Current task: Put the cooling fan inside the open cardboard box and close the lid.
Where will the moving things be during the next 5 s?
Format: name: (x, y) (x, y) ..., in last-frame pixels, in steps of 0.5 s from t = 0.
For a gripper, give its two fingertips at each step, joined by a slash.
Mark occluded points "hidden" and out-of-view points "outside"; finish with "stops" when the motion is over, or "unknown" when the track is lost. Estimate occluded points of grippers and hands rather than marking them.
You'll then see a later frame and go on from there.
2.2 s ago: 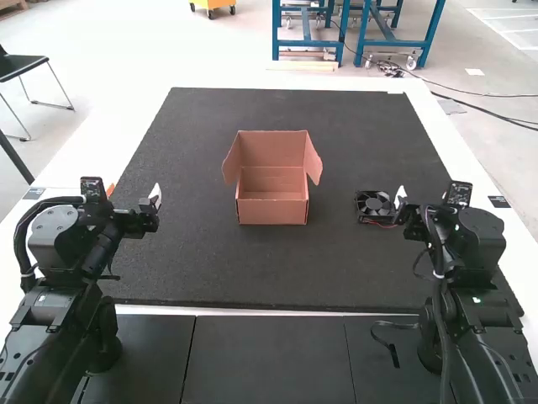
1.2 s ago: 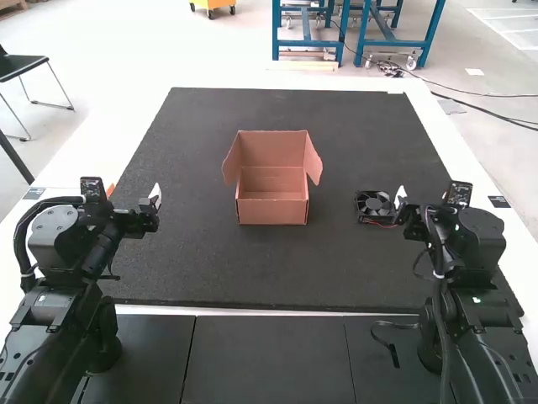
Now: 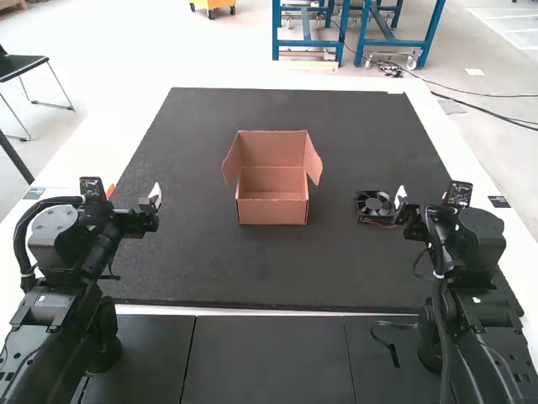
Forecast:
robot's left gripper: (117, 190)/(158, 189) (112, 179)/(154, 178) (114, 147)/(155, 143) (127, 130)/(164, 121) (147, 143)/(182, 133) (172, 147)/(200, 139) (177, 157)/(205, 152) (177, 151)/(205, 146) (176, 145)/(204, 140) (176, 143)/(204, 138) (174, 132)/(203, 128)
robot's right gripper: (402, 193)/(444, 197) (407, 181)/(449, 187) (413, 147)/(455, 156) (409, 119)/(449, 131) (408, 155)/(448, 163) (407, 180)/(446, 184) (394, 191)/(429, 195) (391, 192)/(425, 196) (392, 201)/(426, 203) (390, 207)/(424, 208) (394, 207)/(415, 208)

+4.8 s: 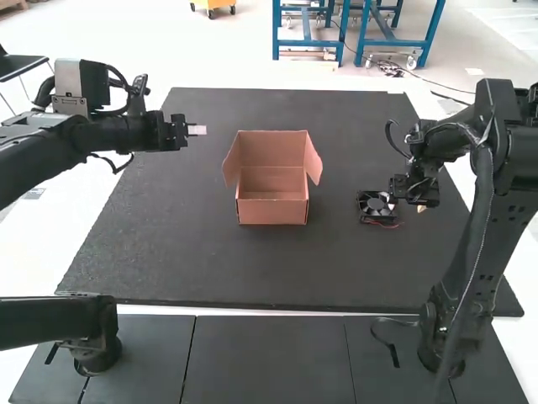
black cooling fan: (377, 207) (377, 208) (377, 208) (377, 210) (380, 185) (352, 178) (324, 170) (296, 167) (279, 176) (271, 174) (266, 177)
robot's left gripper: (174, 135)/(203, 130) (174, 133)/(203, 128) (174, 135)/(203, 130) (174, 137)/(203, 132) (175, 146)/(203, 141) (174, 153)/(203, 149) (179, 158)/(208, 154) (182, 161)/(210, 158) (182, 159)/(210, 155) stops
robot's right gripper: (394, 207)/(418, 208) (393, 208)/(408, 209) (394, 208)/(394, 208) (393, 210)/(393, 210) (398, 184)/(398, 184) (389, 158)/(389, 158) (332, 165)/(332, 165) (316, 169)/(316, 169) (294, 170)/(294, 170) (286, 170)/(286, 170) (283, 175)/(283, 175)

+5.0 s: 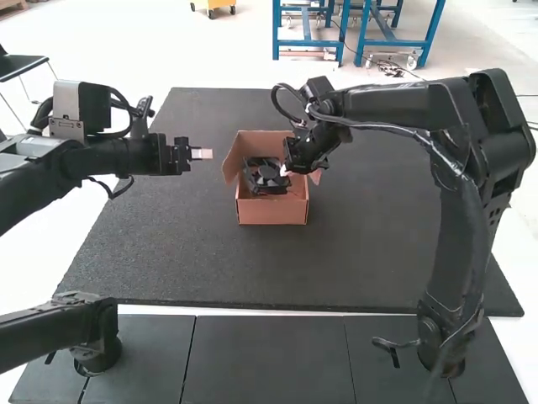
black cooling fan: (266, 177) (267, 177) (259, 200) stops
robot's right gripper: (283, 175)/(283, 175) (285, 174)/(285, 174) (279, 168)/(292, 168) (282, 171)/(298, 170) (273, 176)/(290, 175) (279, 159)/(301, 156) (302, 161)/(327, 154) (305, 148)/(330, 140) (314, 152)/(336, 145) (314, 158)/(323, 155) (313, 152)/(313, 152)

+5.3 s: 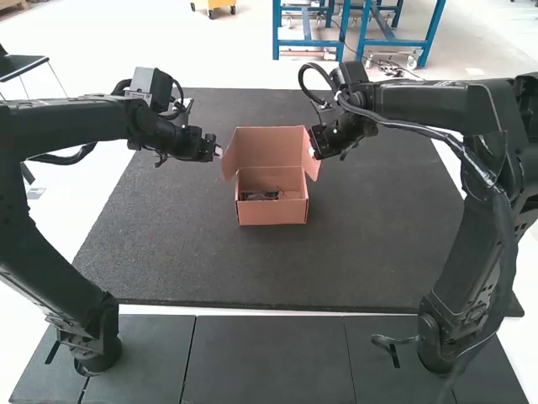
brown cardboard box: (272, 176) (271, 176) (270, 176) (270, 176) (269, 176) (269, 176) (269, 178) (270, 183) (270, 189) stops
robot's left gripper: (188, 153)/(220, 154) (186, 153)/(219, 153) (184, 152)/(216, 154) (188, 154)/(220, 156) (197, 155)/(229, 157) (198, 156)/(229, 157) (201, 155)/(232, 157) (204, 162)/(234, 164) (195, 140)/(227, 142) (204, 142)/(235, 145) (217, 146)/(247, 150)
robot's right gripper: (312, 153)/(312, 153) (312, 154)/(312, 154) (310, 154)/(310, 154) (304, 155)/(304, 155) (303, 155)/(303, 155) (298, 158)/(298, 158) (298, 159)/(298, 159) (300, 170)/(300, 170) (304, 182)/(304, 182) (293, 173)/(322, 167) (297, 129)/(329, 124)

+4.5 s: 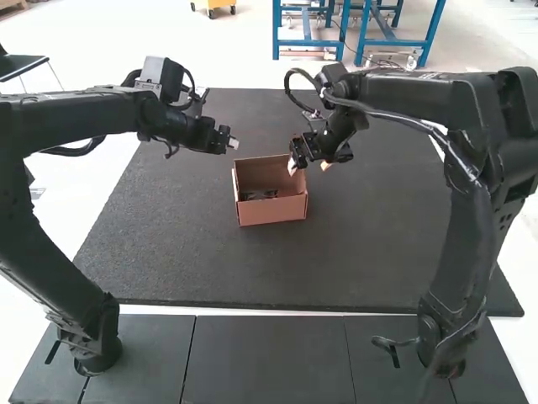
robot's left gripper: (204, 142)/(235, 145) (217, 146)/(247, 150) (221, 152)/(251, 156) (222, 143)/(252, 147) (226, 148)/(254, 152) (223, 169)/(251, 172) (225, 178)/(253, 183) (229, 184)/(256, 188) (220, 128)/(250, 131) (185, 129)/(218, 130) (156, 150)/(192, 150)
robot's right gripper: (293, 173)/(322, 167) (297, 129)/(329, 124) (298, 130)/(330, 125) (298, 142)/(329, 137) (297, 143)/(329, 138) (297, 142)/(329, 137) (297, 141)/(328, 137) (296, 140)/(328, 136) (292, 123)/(323, 119) (315, 120)/(347, 120) (354, 138)/(389, 142)

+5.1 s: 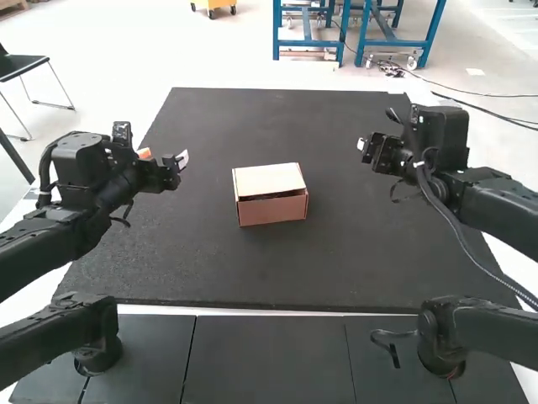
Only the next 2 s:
robot's left gripper: (150, 155)/(186, 155) (128, 179)/(166, 179) (122, 184)/(162, 186) (123, 189)/(164, 193) (123, 189)/(164, 193)
robot's right gripper: (361, 144)/(397, 149) (402, 170)/(441, 178) (402, 189)/(440, 195) (411, 192)/(453, 197) (422, 194)/(465, 201)

